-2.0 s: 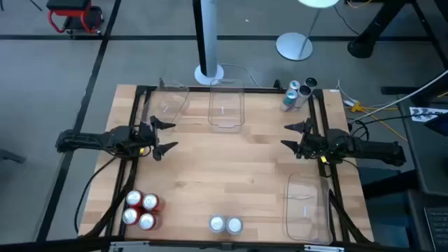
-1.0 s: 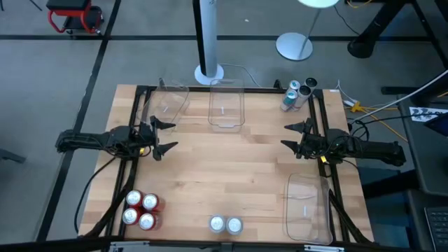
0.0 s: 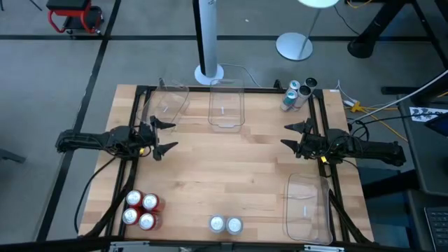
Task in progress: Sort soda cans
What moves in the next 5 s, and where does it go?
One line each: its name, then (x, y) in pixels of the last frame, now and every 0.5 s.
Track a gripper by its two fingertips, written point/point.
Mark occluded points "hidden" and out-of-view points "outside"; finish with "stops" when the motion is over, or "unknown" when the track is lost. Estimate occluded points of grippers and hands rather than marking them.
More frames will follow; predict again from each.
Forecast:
robot's left gripper: (176, 125)/(178, 142) (175, 124)/(177, 139) (175, 124)/(177, 139) (174, 121)/(177, 136) (171, 116)/(176, 130) stops
robot's right gripper: (281, 140)/(284, 128) (281, 140)/(284, 128) (281, 138)/(285, 125) (281, 136)/(286, 122) (290, 114)/(294, 101) (291, 101)/(289, 85) (294, 102)/(289, 87) (295, 101)/(288, 88) (295, 104)/(289, 90) (292, 105)/(285, 92) (291, 106)/(286, 96)

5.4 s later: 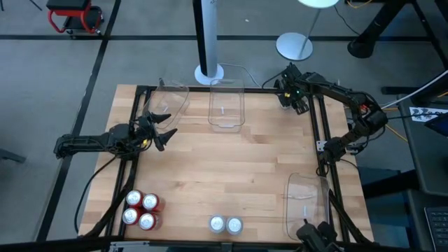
teal and silver slim can: (288, 99) (273, 93) (258, 89) (242, 86) (235, 87) stops
robot's right gripper: (292, 104)/(288, 96) (285, 99)/(281, 91) (262, 90)/(257, 81) (244, 88)/(238, 79) (243, 90)/(237, 82) (244, 93)/(238, 85) (244, 95)/(238, 87) (244, 96)/(236, 87) (242, 92)/(234, 82) (248, 89)/(240, 79) (267, 83)/(259, 71)

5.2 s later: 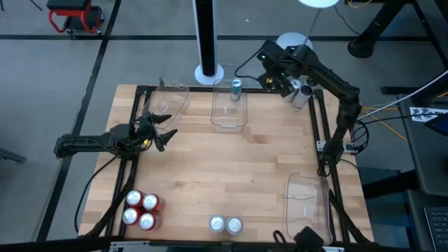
robot's right gripper: (276, 83)/(269, 71) (292, 83)/(290, 70) (293, 83)/(293, 70) (291, 89)/(293, 77) (291, 87)/(291, 75) (291, 88)/(292, 74) (292, 89)/(294, 75) (292, 92)/(295, 79) stops

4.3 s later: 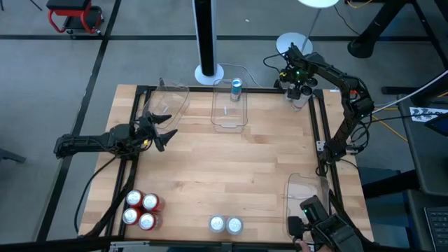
silver slim can: (291, 91) (291, 91) (291, 91) (279, 89) (266, 88) (254, 86) (249, 90) (244, 94) (239, 98) stops
robot's right gripper: (292, 93)/(295, 81) (292, 91)/(293, 82) (292, 91)/(293, 82) (284, 82)/(284, 73) (269, 81)/(268, 71) (256, 89)/(253, 79) (243, 96)/(239, 86) (241, 103)/(237, 94) (243, 101)/(239, 92) stops

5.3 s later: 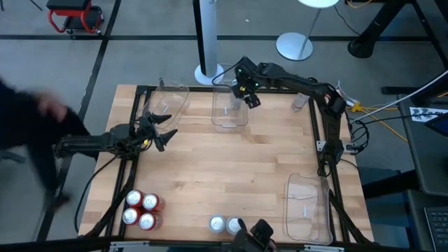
robot's right gripper: (242, 98)/(237, 86) (264, 98)/(258, 86) (289, 93)/(284, 80) (304, 93)/(300, 80) (305, 97)/(299, 85) (309, 101)/(299, 88) (308, 96)/(300, 82) (308, 98)/(300, 85) (307, 102)/(299, 90) stops

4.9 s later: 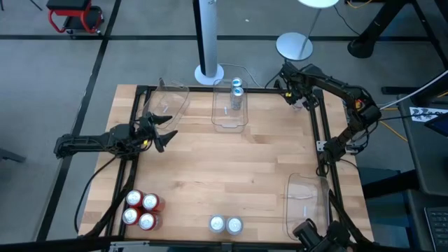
silver can with black top: (301, 98) (300, 98) (286, 95) (258, 97) (244, 103) (240, 108) stops
robot's right gripper: (308, 102)/(300, 91) (308, 103)/(302, 96) (295, 99)/(288, 91) (268, 98)/(260, 90) (253, 104)/(245, 97) (249, 108)/(241, 103) (250, 107)/(240, 101) (250, 107)/(240, 100) (251, 108)/(240, 98) (251, 107)/(240, 97) (252, 103)/(241, 94)

